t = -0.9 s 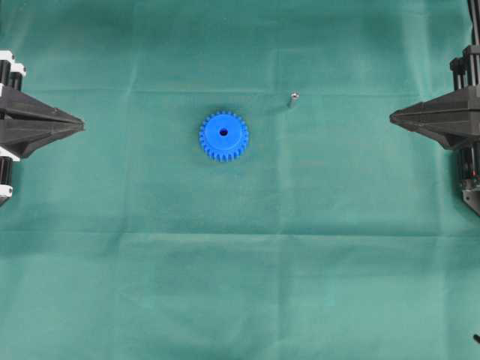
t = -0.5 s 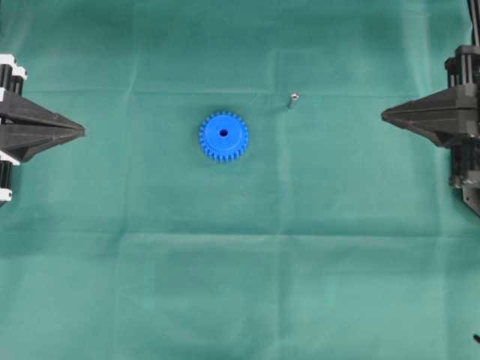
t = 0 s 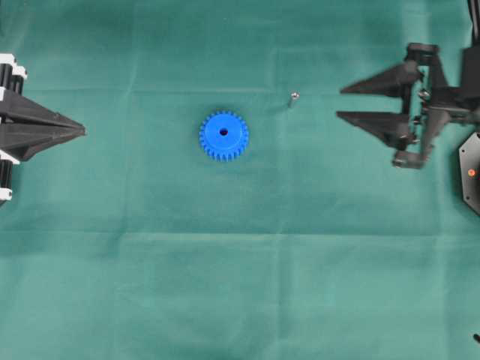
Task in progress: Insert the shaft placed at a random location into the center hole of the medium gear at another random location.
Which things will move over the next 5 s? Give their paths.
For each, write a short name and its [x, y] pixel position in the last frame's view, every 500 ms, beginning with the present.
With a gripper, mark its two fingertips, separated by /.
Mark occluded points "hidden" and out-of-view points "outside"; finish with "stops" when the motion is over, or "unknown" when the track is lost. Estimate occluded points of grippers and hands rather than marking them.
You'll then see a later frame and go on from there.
small metal shaft: [293, 100] [293, 100] [293, 100] [294, 98] [296, 91] [298, 84] [282, 91] [262, 102] [241, 112] [224, 121] [223, 123]
robot's right gripper: [335, 123]/[340, 88] [294, 120]/[303, 80] [285, 117]/[295, 81] [287, 105]/[291, 91] [288, 101]/[290, 95] [292, 90]/[294, 84] [293, 85]/[295, 79] [277, 94]/[279, 88] [232, 118]/[233, 112] [217, 126]/[218, 119] [217, 128]/[218, 122]

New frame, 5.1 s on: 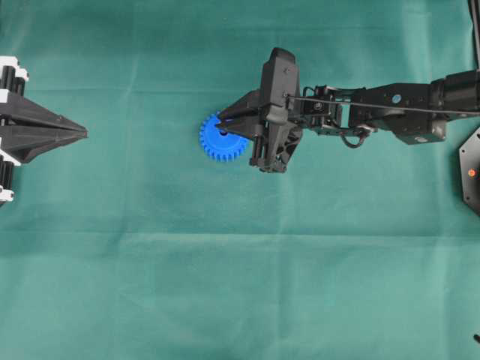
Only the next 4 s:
robot's right gripper: [216, 129]/[217, 122] [214, 133]/[215, 127] [215, 135]/[216, 129] [216, 136]/[217, 130] [216, 137]/[217, 131] [215, 149]/[219, 120] [213, 152]/[218, 115] [217, 137]/[223, 96] [235, 140]/[240, 100]

